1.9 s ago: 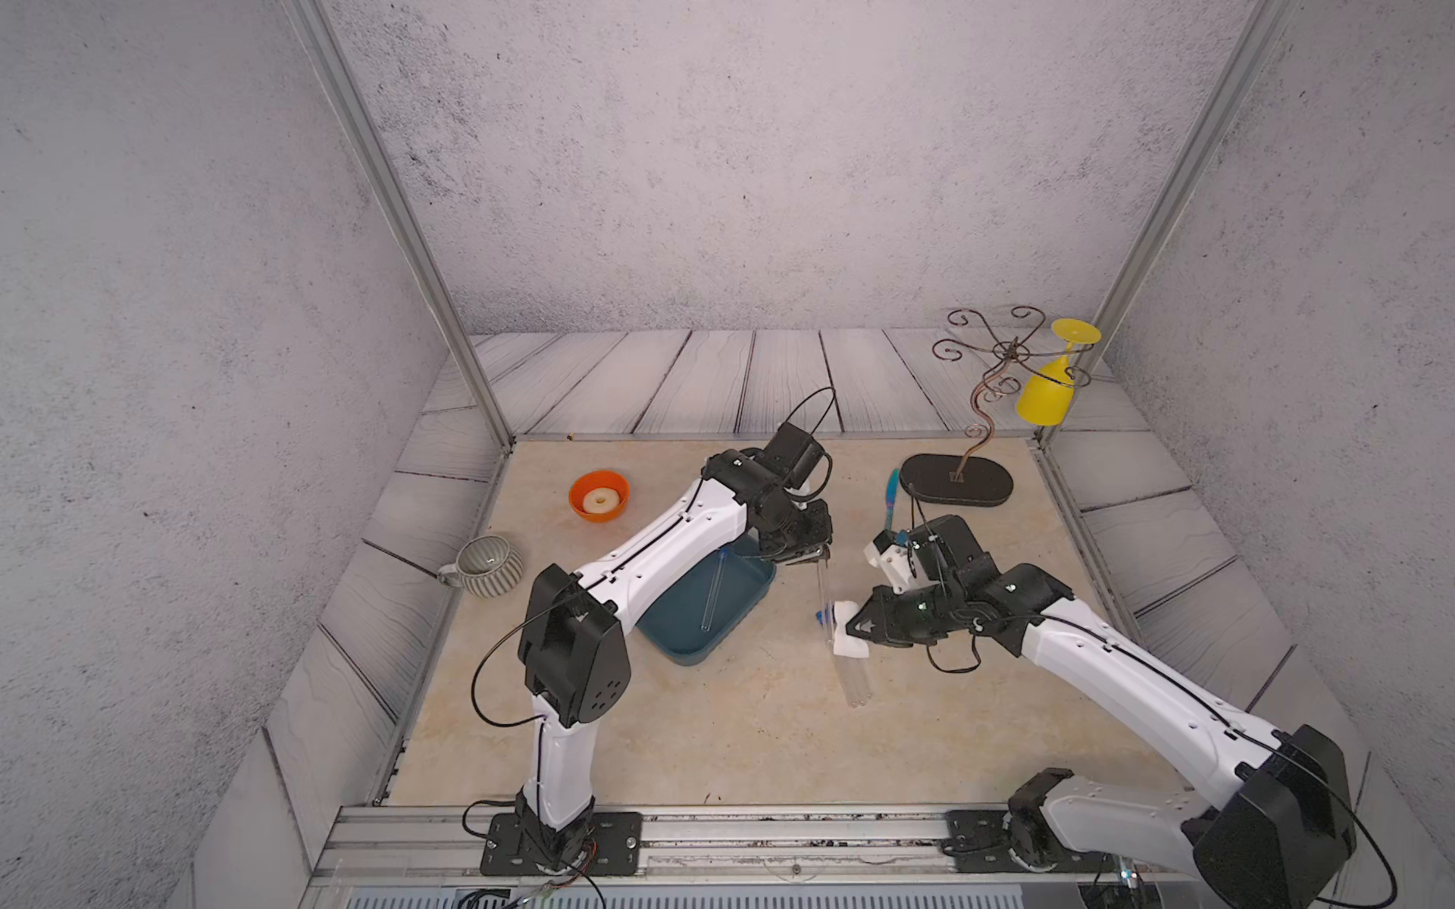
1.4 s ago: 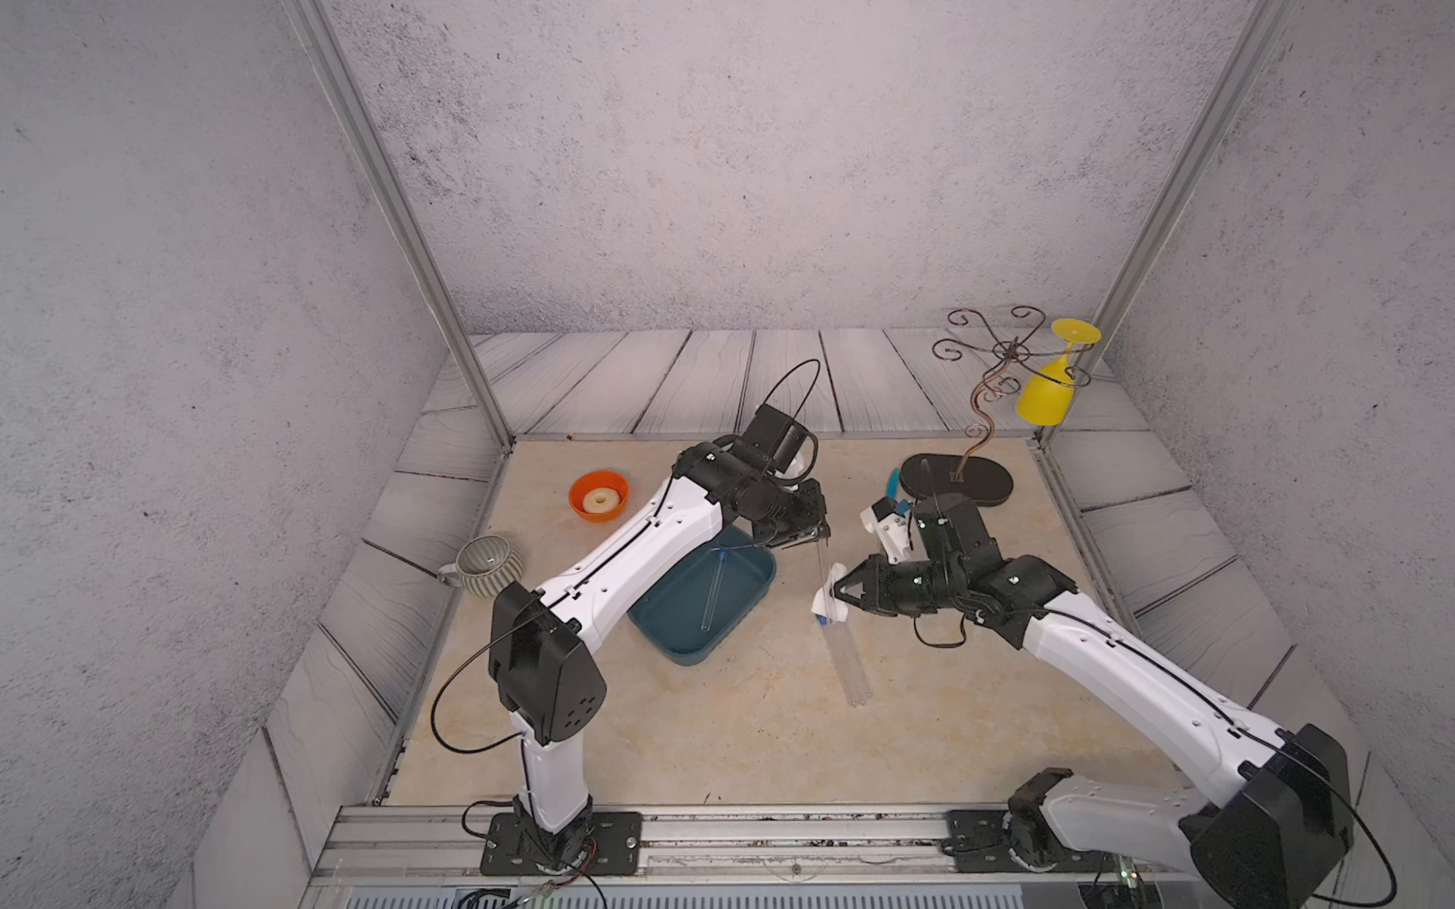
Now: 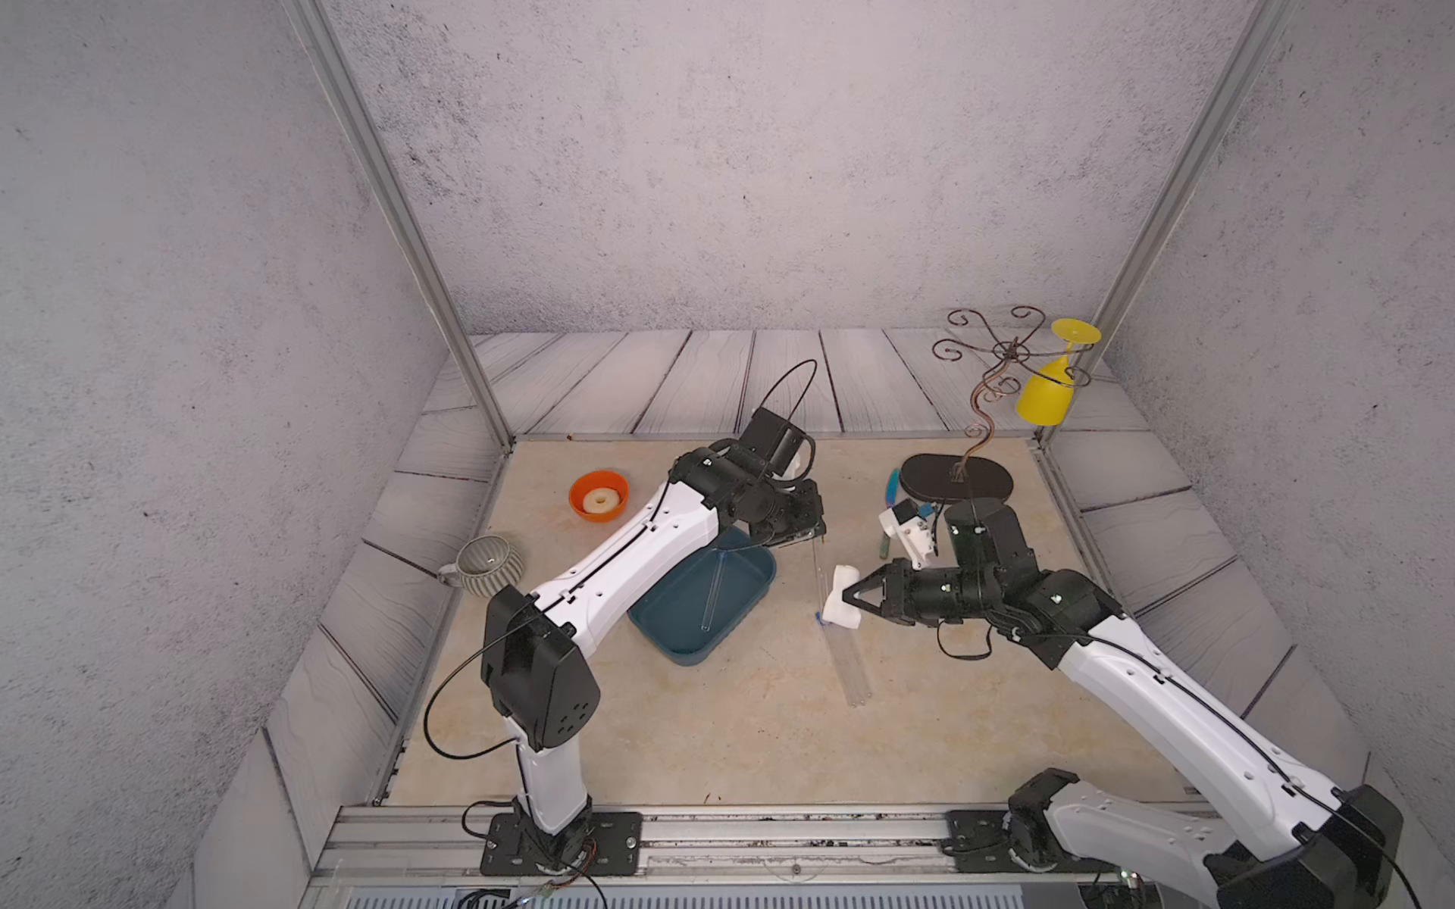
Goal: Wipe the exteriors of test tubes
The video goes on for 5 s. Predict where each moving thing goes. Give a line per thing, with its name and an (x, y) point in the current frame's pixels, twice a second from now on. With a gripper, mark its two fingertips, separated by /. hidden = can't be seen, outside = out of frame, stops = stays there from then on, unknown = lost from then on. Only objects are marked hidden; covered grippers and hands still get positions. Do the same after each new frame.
white wipe: (841, 598) (837, 602) (827, 573) (817, 570) (822, 590) (825, 605) (825, 594) (825, 584) (824, 589) stops
robot's right gripper: (843, 596)/(846, 597) (837, 605)/(839, 605) (820, 571)/(822, 571) (816, 561)/(818, 561) (835, 583)/(837, 584) (822, 613)/(824, 614) (827, 611)/(830, 611) (820, 580)/(822, 580) (818, 564)/(820, 564) (817, 592)/(819, 593) (814, 596)/(816, 596)

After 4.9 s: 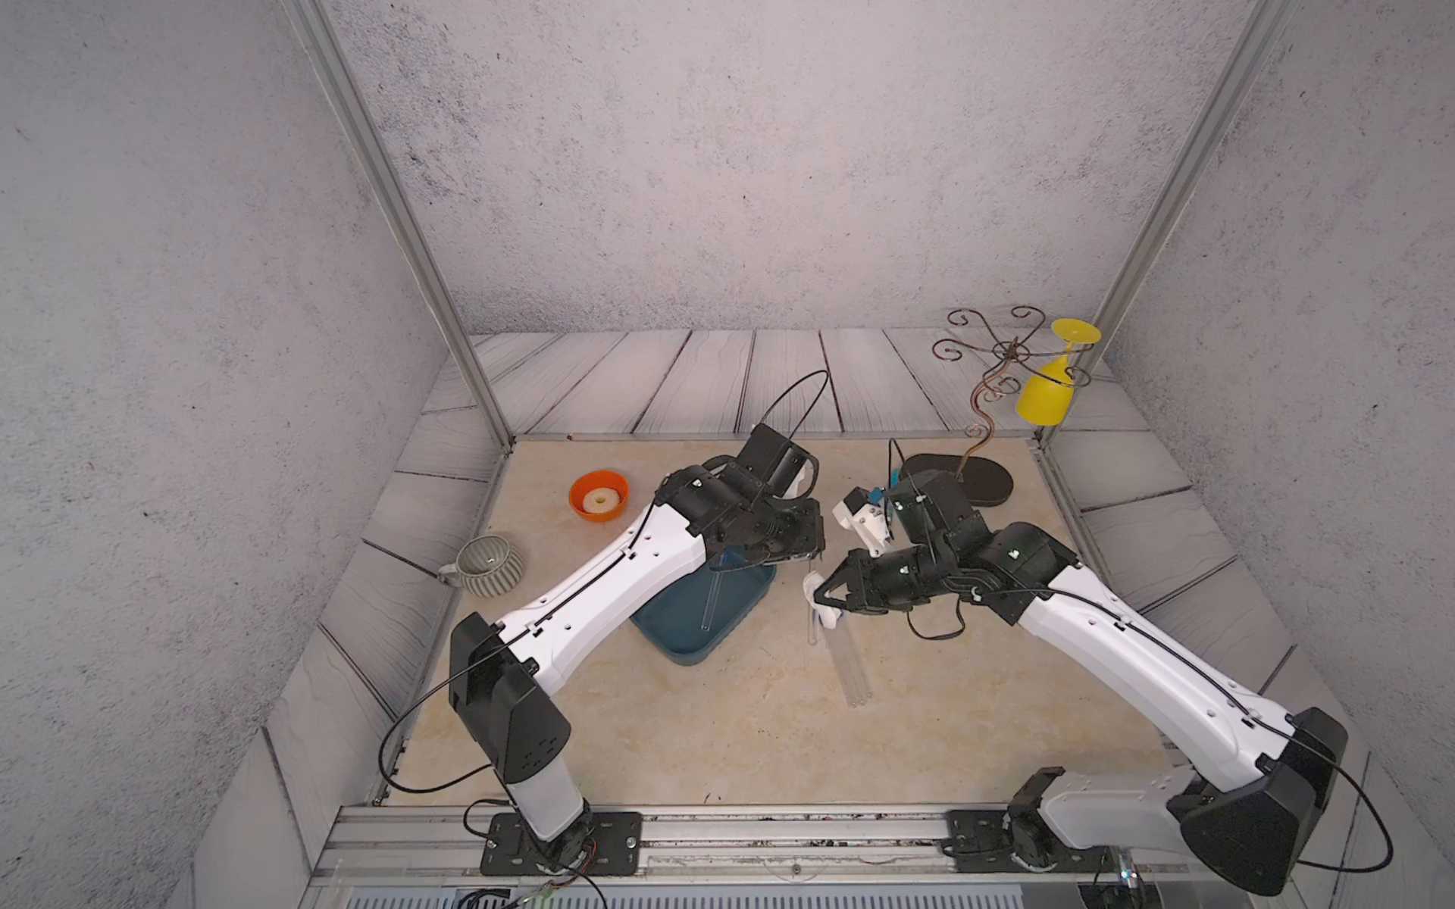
white wipe: (823, 600) (818, 595) (843, 589) (827, 556) (828, 577) (838, 594) (847, 585) (860, 597) (870, 611) (874, 615) (882, 608)
blue-capped clear test tube: (812, 591) (818, 586) (821, 584) (824, 586) (822, 581) (817, 567) (776, 552) (713, 563) (682, 584) stops
robot's left gripper: (814, 547)/(824, 545) (815, 542)/(825, 541) (815, 540)/(825, 539) (821, 541)/(831, 540) (816, 530)/(826, 529) (819, 522)/(828, 521) (796, 508)/(805, 506) (700, 531)/(709, 531) (688, 554)/(696, 556) (687, 558)/(699, 560) (683, 557)/(714, 564)
robot's right gripper: (816, 597)/(818, 597) (815, 592)/(817, 592) (842, 586)/(844, 586) (820, 550)/(822, 551) (830, 570)/(832, 571) (838, 599)/(840, 599) (834, 590)/(835, 590) (864, 596)/(866, 597) (873, 612)/(875, 612) stops

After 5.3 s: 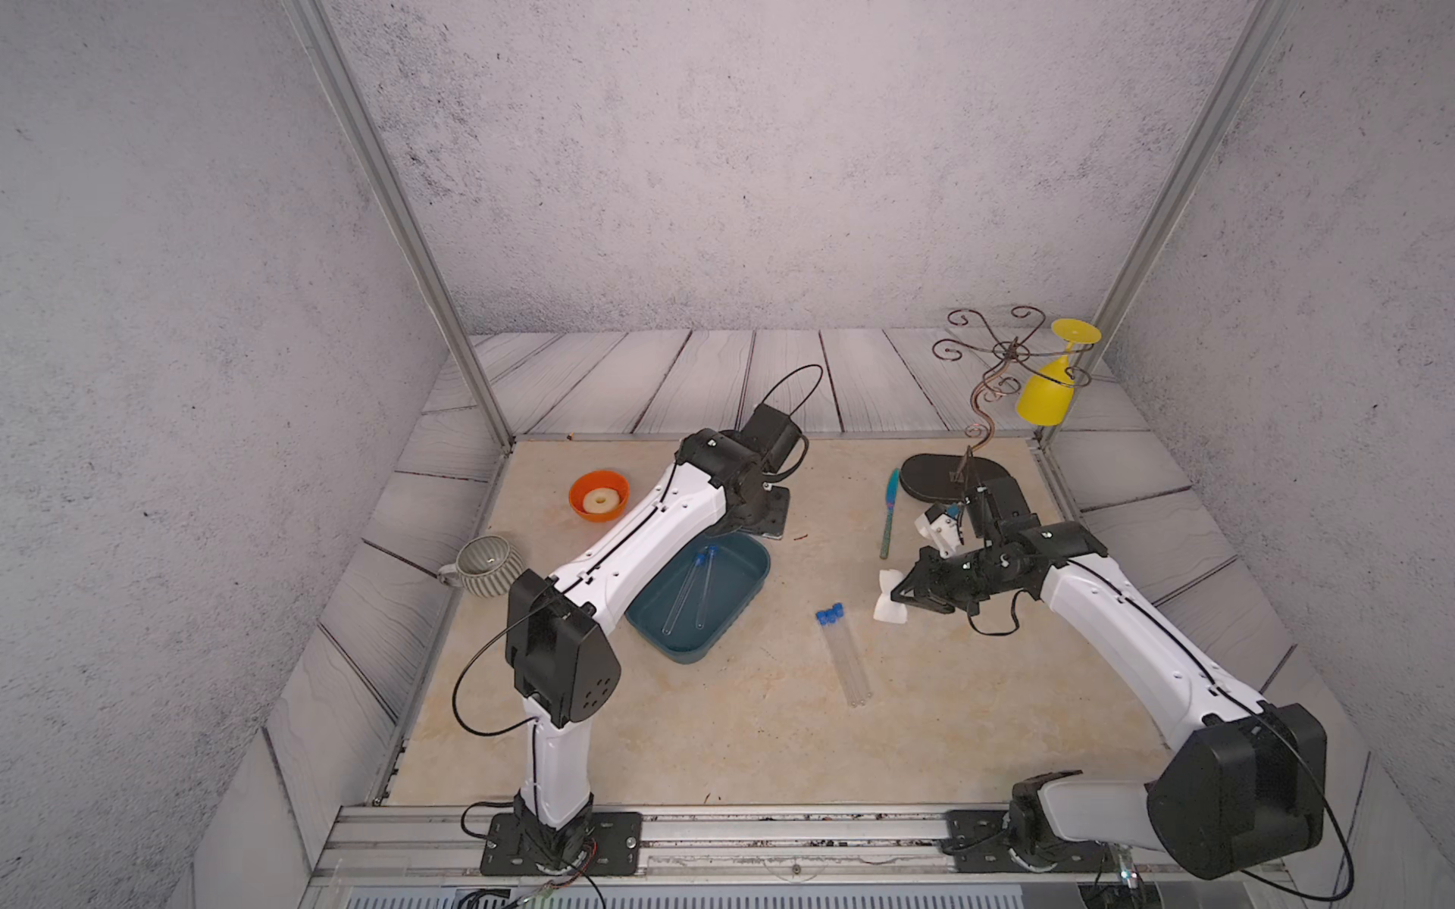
white wipe: (891, 595) (907, 607) (909, 614) (912, 622) (914, 629) (912, 633) (910, 638) (909, 642) (908, 643) (880, 643) (815, 617)
blue-capped clear test tube: (839, 659) (839, 659) (839, 659) (839, 659) (839, 659) (805, 662) (788, 662) (784, 659) (786, 657) (795, 639) (801, 617)
robot's left gripper: (740, 520)/(773, 525) (805, 602)/(829, 605) (817, 635)/(837, 637) (814, 633)/(834, 636) (815, 627)/(837, 630) (802, 633)/(816, 636) (778, 635)/(799, 639) (782, 628)/(796, 631) (788, 628)/(797, 629) (795, 596)/(805, 596) (797, 580)/(806, 578)
robot's right gripper: (893, 596)/(895, 597) (909, 607)/(911, 608) (916, 621)/(918, 622) (917, 626)/(919, 627) (917, 629)/(919, 630) (916, 634)/(917, 635) (913, 634)/(915, 635) (914, 641)/(916, 642) (913, 642)/(915, 643) (883, 649)/(885, 650) (814, 613)/(816, 613)

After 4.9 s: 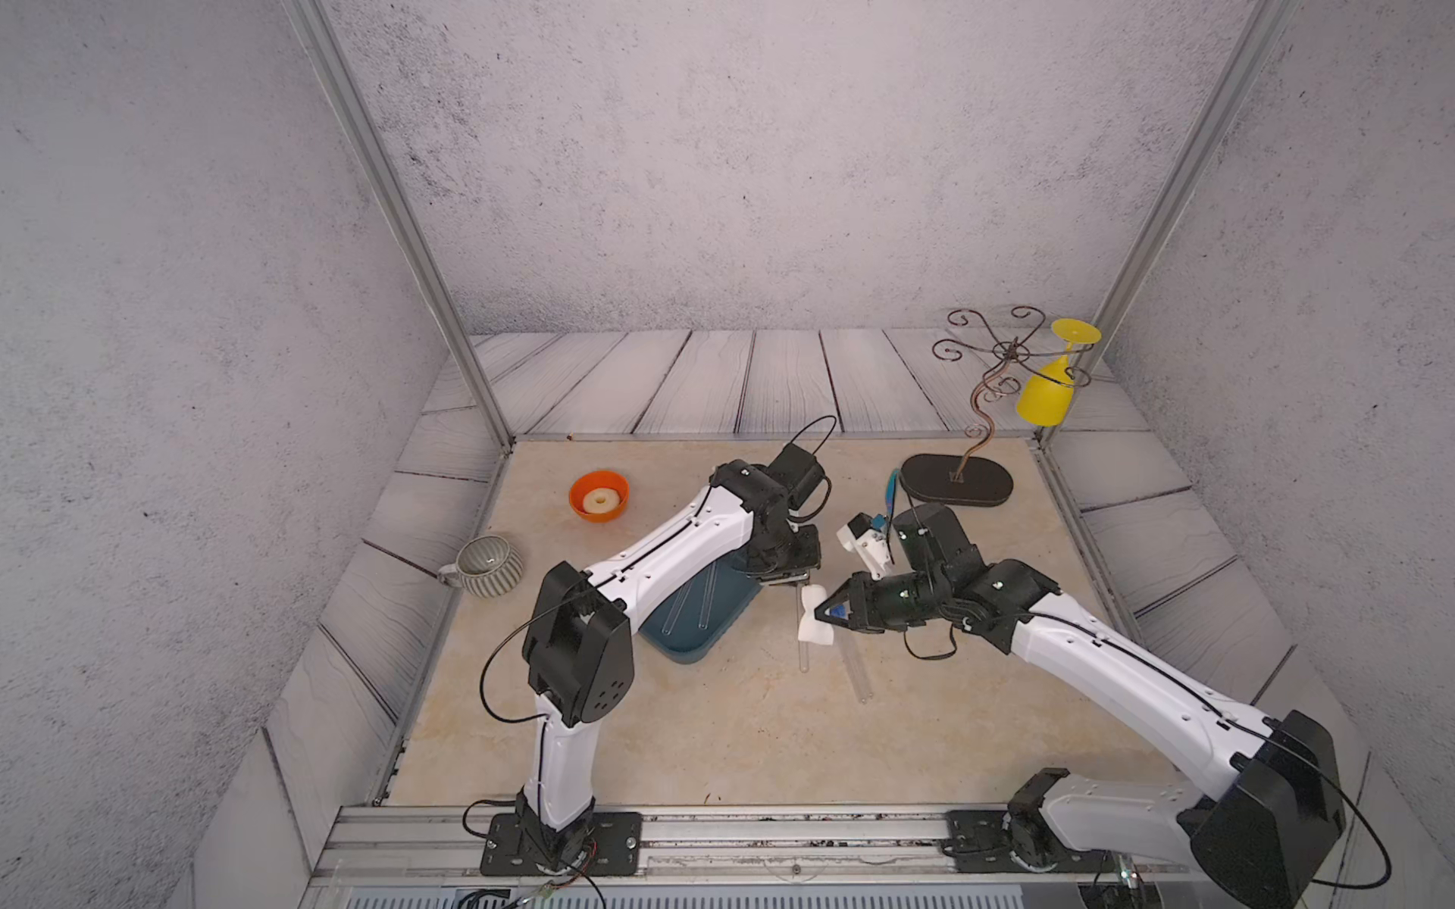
white wipe: (816, 616) (812, 620) (809, 618) (807, 611) (813, 608) (830, 604) stops
blue-capped clear test tube: (800, 620) (805, 602) (807, 604) (807, 607) (810, 604) (813, 602) (815, 599) (818, 595) stops
robot's left gripper: (797, 582)/(807, 581) (798, 567)/(808, 564) (793, 569)/(803, 566) (793, 570)/(802, 567) (792, 565)/(802, 563) (791, 564)/(800, 562) (797, 564)/(806, 563) (802, 556)/(811, 555) (809, 547)/(818, 546) (804, 553)/(813, 552) (817, 551)/(826, 549)
robot's right gripper: (817, 613)/(819, 613) (813, 621)/(814, 622) (810, 618)/(812, 618) (807, 611)/(809, 611) (814, 609)/(816, 609) (827, 607)/(829, 607) (847, 598)/(849, 598) (837, 608)/(839, 609) (835, 617)/(837, 617) (836, 596)/(837, 597) (837, 603)/(838, 603)

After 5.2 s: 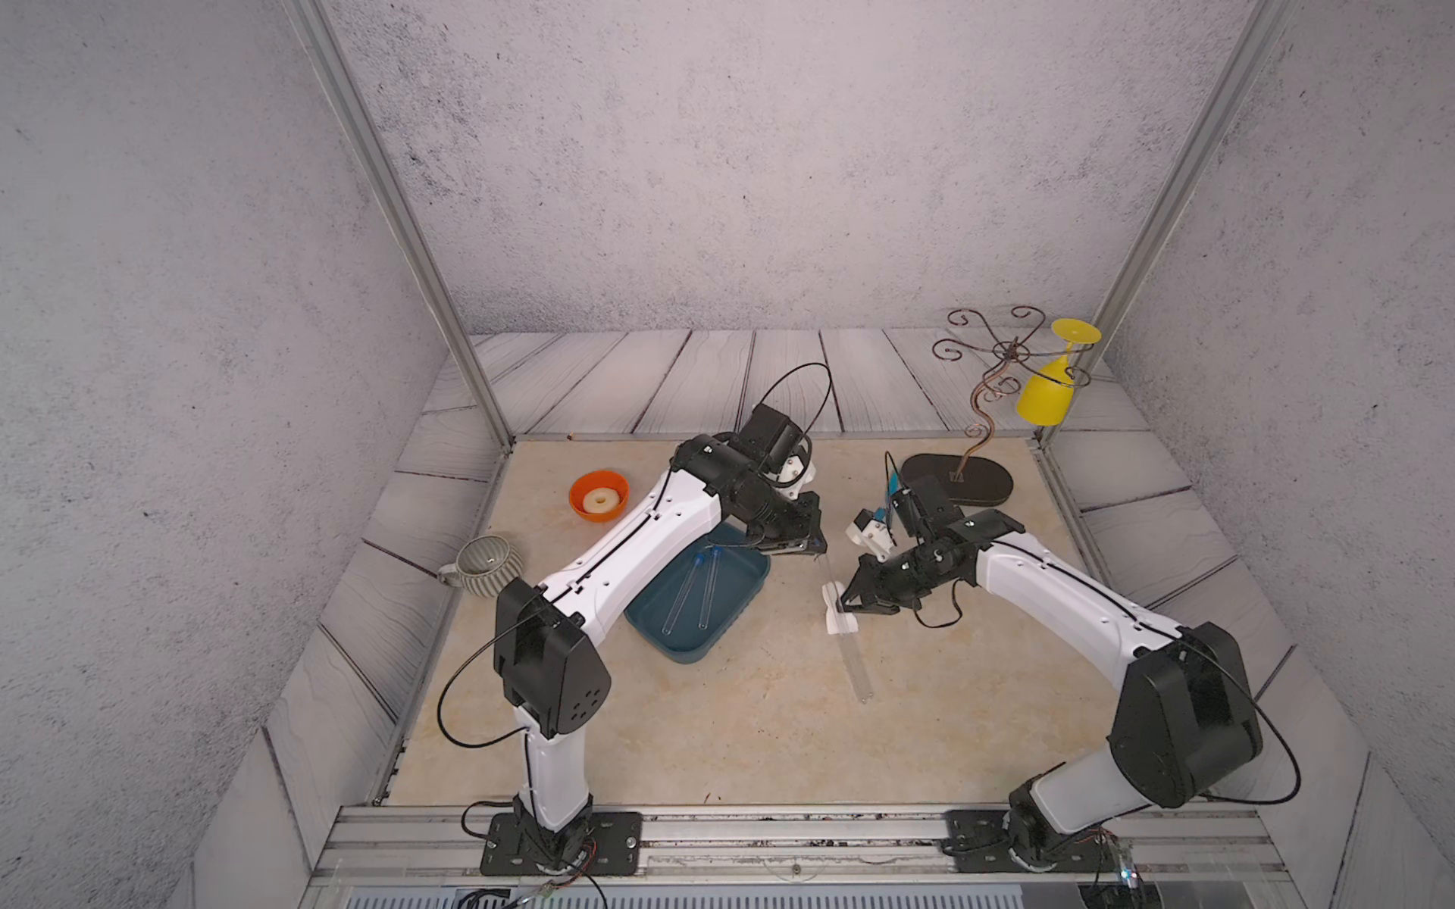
white wipe: (839, 609) (843, 614) (837, 591) (841, 584) (843, 609) (839, 600) (823, 577) (828, 608) (837, 616) stops
robot's right gripper: (838, 607)/(840, 608) (841, 615)/(843, 616) (835, 589)/(836, 590) (834, 585)/(836, 585) (842, 609)/(843, 610) (835, 599)/(836, 600) (822, 573)/(823, 573) (820, 604)/(821, 604) (841, 619)/(843, 619) (842, 605)/(844, 606) (846, 627)/(848, 628)

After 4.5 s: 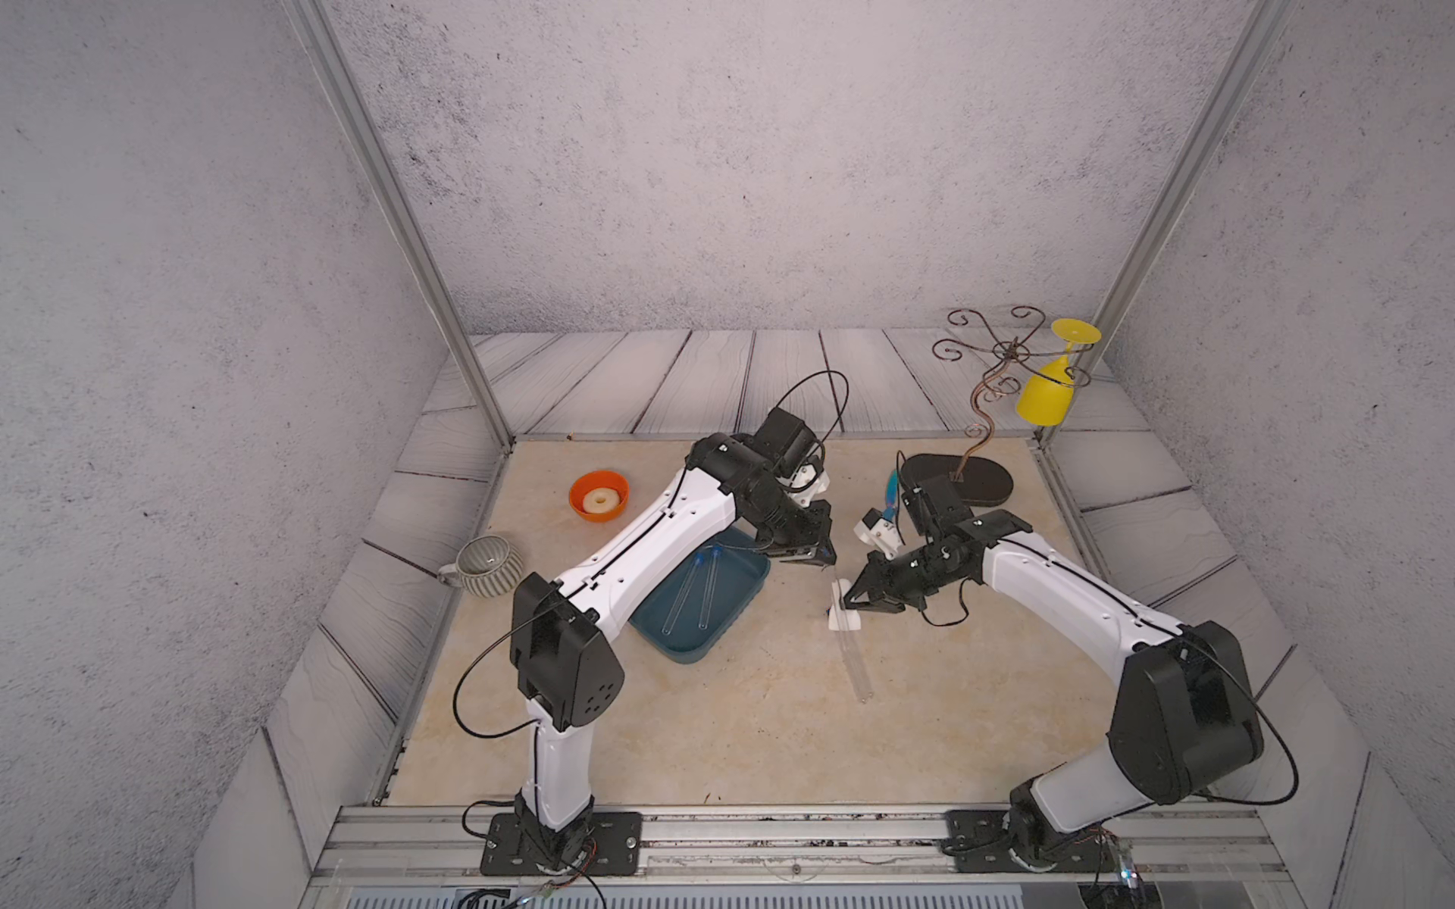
white wipe: (843, 604) (845, 616) (839, 593) (841, 591) (856, 598) (863, 613) (891, 634) (907, 644) (914, 650) (920, 656) (926, 662)
blue-capped clear test tube: (837, 600) (837, 598) (829, 595) (807, 588) (737, 561) (701, 565) (692, 586) (689, 596) hidden hidden hidden
robot's left gripper: (826, 562)/(834, 561) (827, 560)/(835, 559) (826, 562)/(834, 561) (808, 554)/(816, 553) (732, 525)/(740, 524) (695, 523)/(703, 523) (694, 557)/(701, 558) (675, 566)/(709, 570) (762, 557)/(802, 561) (819, 618)/(848, 619) (828, 623)/(849, 624)
robot's right gripper: (842, 605)/(844, 606) (846, 627)/(848, 628) (833, 581)/(834, 582) (836, 586)/(837, 586) (858, 597)/(859, 597) (861, 610)/(863, 610) (892, 631)/(894, 632) (905, 645)/(907, 646) (914, 637)/(916, 637) (923, 657)/(925, 658) (926, 663)/(928, 664)

